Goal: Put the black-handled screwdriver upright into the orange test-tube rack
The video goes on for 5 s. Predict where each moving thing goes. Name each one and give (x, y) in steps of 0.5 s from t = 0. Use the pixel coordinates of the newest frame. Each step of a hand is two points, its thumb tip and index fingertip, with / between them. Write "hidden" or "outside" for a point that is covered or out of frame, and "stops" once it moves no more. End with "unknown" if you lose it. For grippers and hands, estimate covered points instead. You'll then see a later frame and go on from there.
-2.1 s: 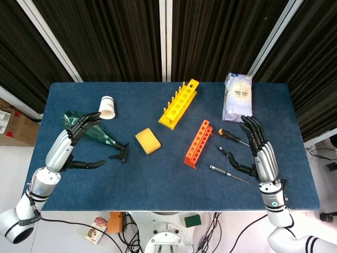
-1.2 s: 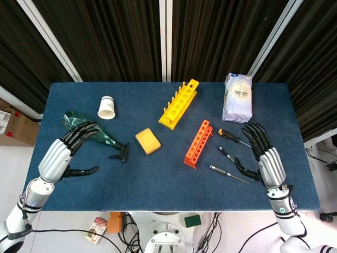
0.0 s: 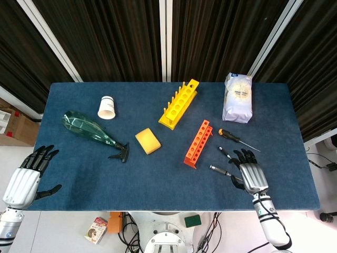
black-handled screwdriver with silver cap: (227, 174) (227, 174) (227, 173) (228, 170) (219, 159) (201, 145) (194, 142) (195, 142) (196, 142) (195, 143) (194, 145)
right robot hand: (232, 176)/(229, 161) (226, 174)/(224, 162) (221, 175)/(218, 164) (220, 171)/(219, 165) (214, 161)/(211, 155) (200, 145)/(197, 139) (194, 142)/(193, 136) (197, 144)/(196, 136) (198, 144)/(197, 136) (198, 145)/(196, 137) (195, 146)/(195, 139)

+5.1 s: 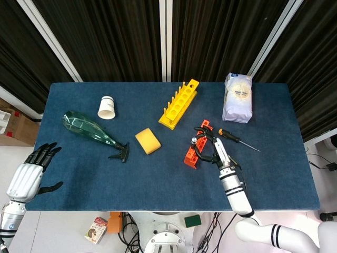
left robot hand: (63, 182)/(61, 148) (63, 182)/(61, 148) (63, 182)/(62, 148) (65, 179)/(64, 145) (70, 171)/(70, 137) (74, 168)/(75, 134) (69, 170)/(70, 135) (65, 170)/(66, 136) (66, 171)/(67, 137) (67, 172)/(68, 138) (68, 173)/(69, 139)
right robot hand: (195, 147)/(194, 140) (193, 148)/(193, 141) (196, 150)/(196, 134) (211, 150)/(212, 130) (235, 150)/(234, 137) (246, 155)/(245, 145) (233, 157)/(236, 146) (223, 156)/(228, 145) (219, 157)/(223, 148) (216, 159)/(220, 152) (221, 158)/(221, 153)

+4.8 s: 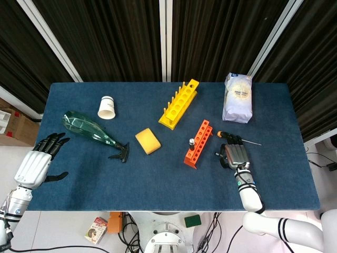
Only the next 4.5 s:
small thin black screwdriver: (226, 158) (226, 158) (224, 150) (219, 131) (207, 119) (202, 121) (203, 122) (203, 124) (204, 127) (203, 127)
left robot hand: (68, 173)/(69, 139) (67, 172)/(68, 139) (69, 172)/(71, 138) (73, 169)/(75, 135) (78, 164)/(77, 129) (84, 162)/(81, 126) (87, 163)/(85, 128) (87, 163)/(85, 128) (85, 164)/(84, 128) (82, 166)/(80, 130)
right robot hand: (221, 158)/(222, 153) (220, 158)/(220, 153) (220, 152)/(220, 147) (217, 131)/(217, 125) (206, 119)/(207, 114) (202, 121)/(202, 116) (203, 122)/(204, 117) (202, 124)/(204, 115) (204, 131)/(211, 105) (218, 137)/(229, 101)

